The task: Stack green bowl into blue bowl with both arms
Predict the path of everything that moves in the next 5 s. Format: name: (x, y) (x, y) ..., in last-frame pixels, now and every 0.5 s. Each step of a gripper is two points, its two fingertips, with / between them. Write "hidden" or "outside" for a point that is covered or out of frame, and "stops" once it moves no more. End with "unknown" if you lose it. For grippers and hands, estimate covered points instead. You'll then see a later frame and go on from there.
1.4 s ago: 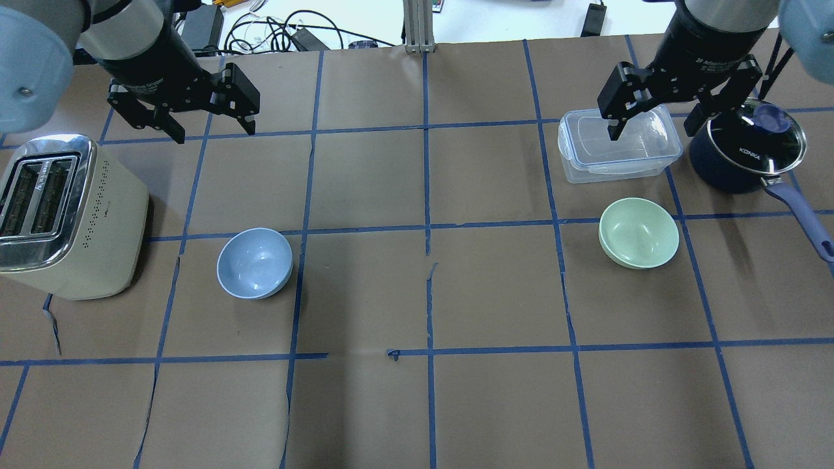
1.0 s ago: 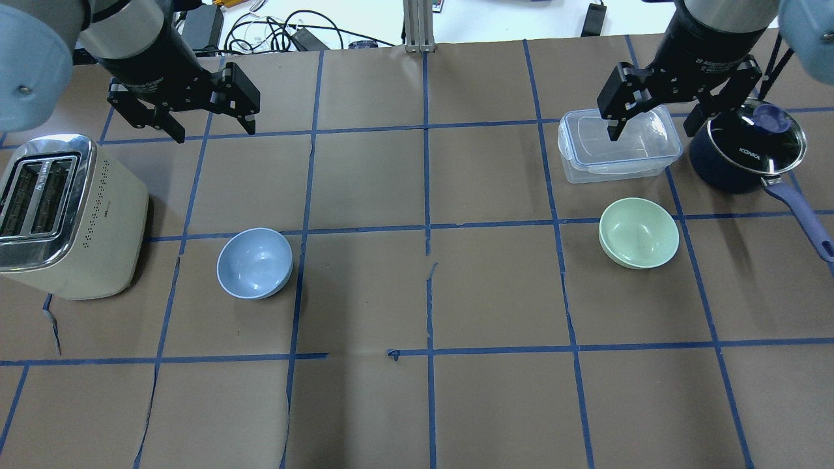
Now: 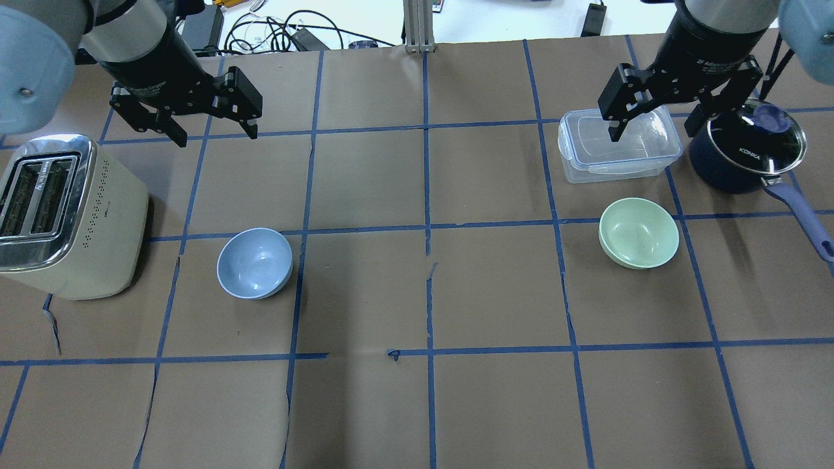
blue bowl: (254, 263) (254, 263) (254, 263) (254, 263) (254, 263) (254, 263) (254, 263) (264, 255) (312, 221) (400, 212) (425, 214)
robot's left gripper: (184, 143)/(251, 136) (186, 145)/(252, 138) (190, 147)/(256, 141) (182, 175)/(245, 169) (173, 222)/(226, 220) (193, 249)/(239, 248) (208, 269)/(239, 266) (239, 268)/(242, 268) (280, 237)/(282, 236) (368, 231)/(370, 230) (396, 230)/(398, 229)
robot's right gripper: (615, 136)/(685, 132) (615, 136)/(686, 132) (617, 137)/(687, 132) (618, 137)/(688, 132) (619, 138)/(689, 134) (624, 137)/(694, 133) (629, 131)/(691, 132) (606, 153)/(660, 154) (588, 196)/(638, 197) (575, 219)/(622, 220) (585, 219)/(610, 220)

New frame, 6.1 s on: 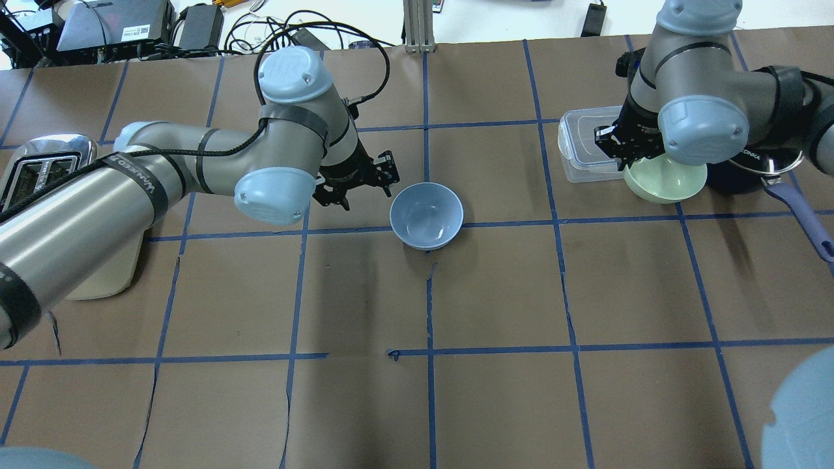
green bowl: (665, 168) (604, 146) (511, 157) (443, 176) (433, 193) (422, 208) stops
robot's left gripper: (351, 205)/(386, 193) (257, 175)/(303, 173) (202, 163)/(256, 164) (205, 157)/(259, 155) (210, 165)/(267, 160) stops
robot's right gripper: (621, 165)/(624, 165) (565, 138)/(567, 139) (471, 149)/(473, 149) (409, 167)/(411, 167) (400, 185)/(402, 185) (389, 196)/(390, 197) (386, 191)/(403, 196) (424, 120)/(474, 134) (509, 81)/(565, 95) (580, 91)/(643, 101) (603, 143)/(671, 147)

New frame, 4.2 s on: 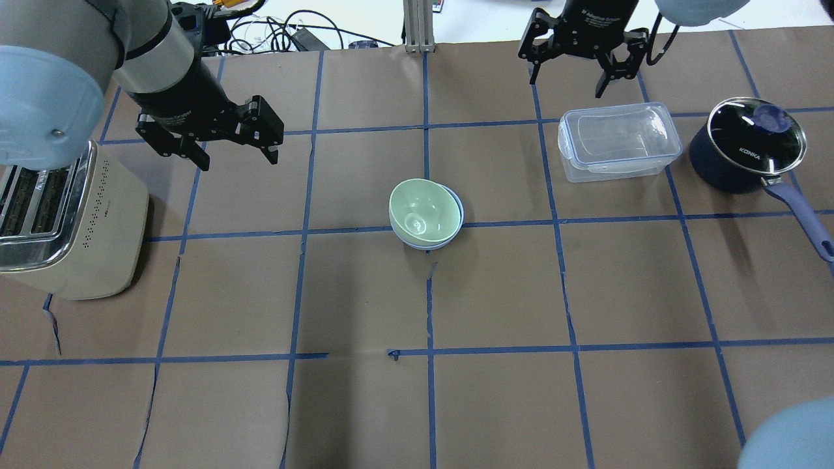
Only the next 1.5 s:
robot's right gripper: (535, 82)/(594, 94) (594, 112)/(659, 119) (605, 147)/(673, 150) (588, 153)/(656, 152)

